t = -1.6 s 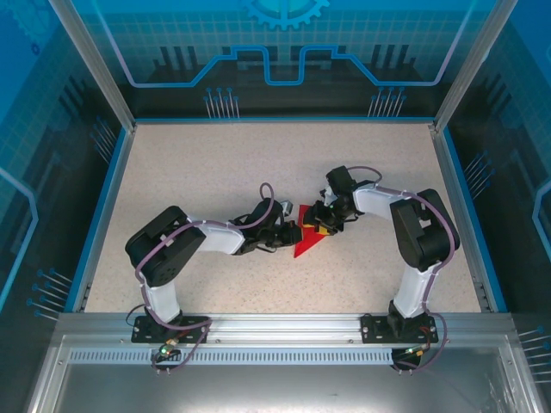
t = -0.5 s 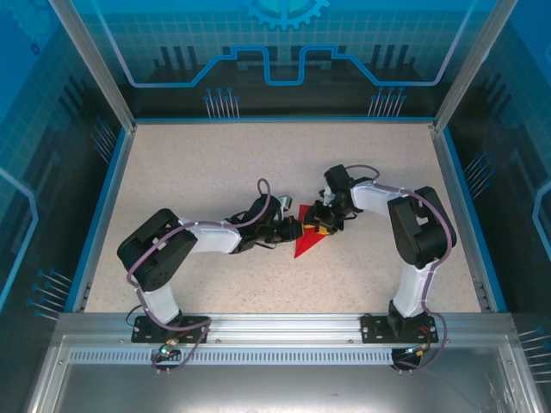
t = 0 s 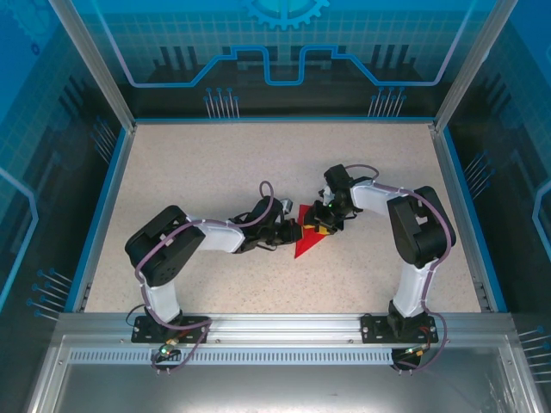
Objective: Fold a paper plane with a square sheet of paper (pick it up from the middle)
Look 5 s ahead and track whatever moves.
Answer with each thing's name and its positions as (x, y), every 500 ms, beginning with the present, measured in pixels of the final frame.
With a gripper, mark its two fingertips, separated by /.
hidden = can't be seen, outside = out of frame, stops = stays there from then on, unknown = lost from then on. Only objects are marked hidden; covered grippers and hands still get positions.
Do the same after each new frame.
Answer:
robot's right gripper: (307, 228)/(317, 232) (307, 229)/(317, 233) (307, 229)/(317, 233) (308, 231)/(317, 234) (307, 227)/(316, 230) (306, 225)/(306, 225) (306, 232)/(306, 232) (318, 220)/(318, 220) (304, 224)/(304, 224) (313, 217)/(313, 217) (314, 202)/(314, 202)

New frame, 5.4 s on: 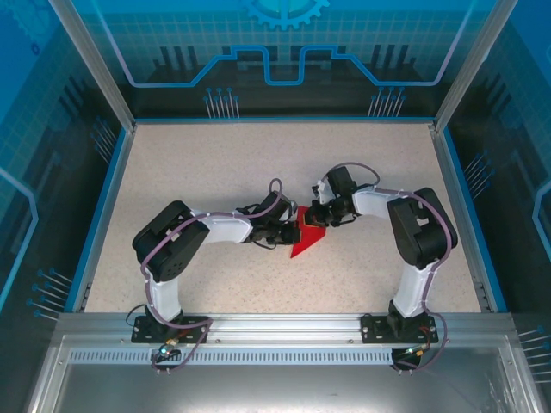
robot's left gripper: (297, 239)/(297, 239) (297, 239)/(297, 239) (297, 239)/(297, 239) (297, 238)/(297, 238) (296, 234)/(298, 233) (301, 233)/(302, 233) (300, 243)/(301, 242) (298, 245)/(299, 245) (297, 247)/(298, 247) (296, 254)/(296, 254) (288, 265)/(288, 265)
robot's right gripper: (305, 223)/(305, 223) (318, 211)/(318, 211) (327, 201)/(328, 201) (302, 226)/(303, 226) (304, 230)/(304, 230) stops

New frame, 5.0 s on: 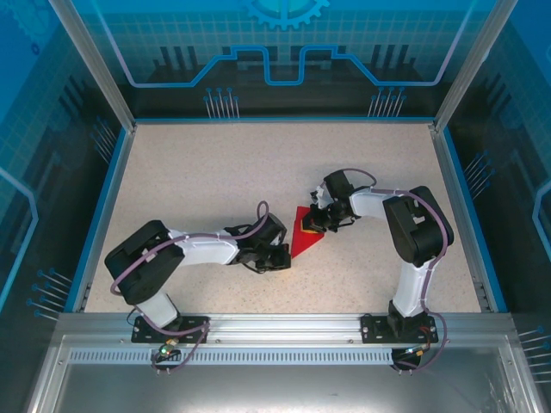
robot's left gripper: (288, 265)/(288, 265) (298, 244)/(298, 244) (294, 250)/(294, 250) (293, 250)/(293, 250) (293, 250)/(293, 250) (295, 250)/(295, 250) (293, 252)/(293, 252) (292, 253)/(292, 253) (292, 253)/(292, 253) (293, 252)/(293, 252) (289, 226)/(303, 222)
robot's right gripper: (303, 230)/(303, 230) (303, 230)/(303, 230) (302, 230)/(302, 230) (297, 242)/(297, 242) (300, 240)/(300, 240) (315, 222)/(315, 222) (298, 231)/(298, 231) (314, 219)/(314, 219) (322, 212)/(322, 212) (331, 202)/(335, 204) (315, 218)/(325, 224)

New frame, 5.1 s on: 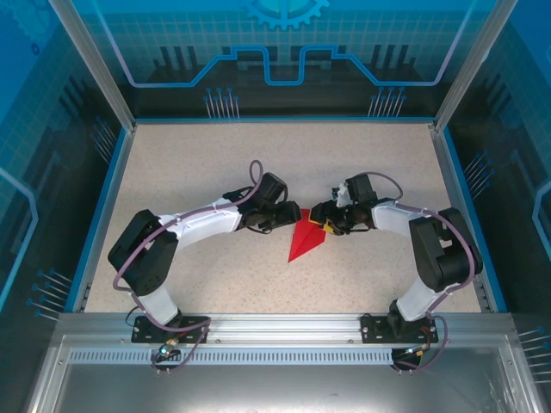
red folded paper: (309, 231) (309, 231) (308, 231) (307, 228) (303, 212) (299, 184) (297, 182) (292, 187) (273, 193) (262, 209) (268, 220)
robot's left gripper: (279, 222)/(296, 217) (255, 227)/(281, 216) (247, 227)/(273, 215) (245, 229)/(271, 215) (255, 220)/(276, 205) (283, 207)/(293, 191) (291, 198)/(294, 191) (290, 197)/(291, 196) (264, 198)/(266, 198) (248, 212)/(255, 215) (258, 214)/(286, 213)
robot's right gripper: (310, 219)/(319, 226) (306, 224)/(313, 229) (297, 224)/(303, 228) (299, 227)/(301, 228) (301, 206)/(302, 206) (295, 179)/(295, 180) (292, 180)/(292, 181) (292, 184)/(294, 190) (315, 184)/(329, 192) (331, 199)/(350, 207) (324, 204)/(343, 211)

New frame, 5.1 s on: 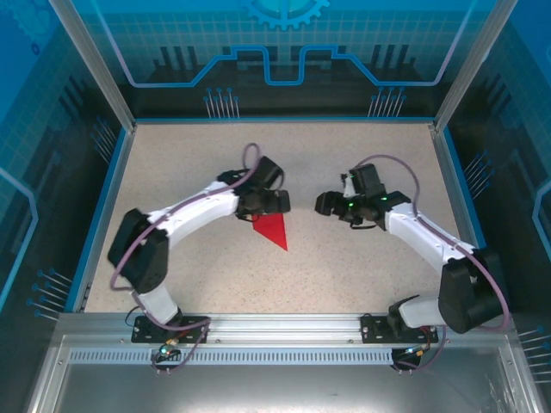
red folded paper: (269, 221) (269, 221) (271, 222) (282, 225) (282, 225) stops
robot's left gripper: (252, 211)/(282, 207) (215, 221)/(240, 205) (216, 225)/(240, 207) (221, 226)/(244, 208) (233, 228)/(254, 211) (243, 229)/(261, 214) (266, 235)/(275, 226) (274, 235)/(280, 230) (279, 230)/(280, 229) stops
robot's right gripper: (318, 207)/(337, 213) (256, 229)/(270, 228) (262, 230)/(274, 225) (275, 229)/(287, 224) (275, 225)/(287, 225) (283, 226)/(294, 227) (287, 224)/(297, 227) (289, 222)/(297, 226) (289, 220)/(300, 224) (289, 231)/(305, 221) (285, 245)/(295, 230)

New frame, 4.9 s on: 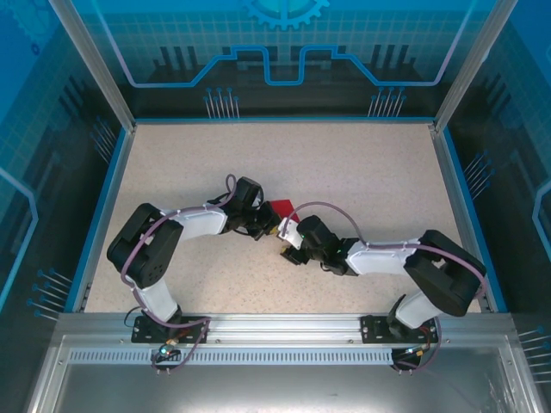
robot's left gripper: (281, 226)/(281, 226) (280, 227)/(280, 227) (276, 227)/(278, 225) (252, 211)/(259, 201) (259, 224)/(265, 217) (271, 225)/(275, 220) (275, 228)/(279, 224) stops
robot's right gripper: (285, 247)/(295, 231) (286, 239)/(293, 228) (287, 233)/(289, 230) (286, 231)/(287, 230) (284, 230)/(285, 230) (284, 234)/(285, 234) (282, 234)/(283, 235) (282, 236)/(283, 236) (281, 236)/(284, 237) (285, 237)/(291, 235) (285, 242)/(289, 241)

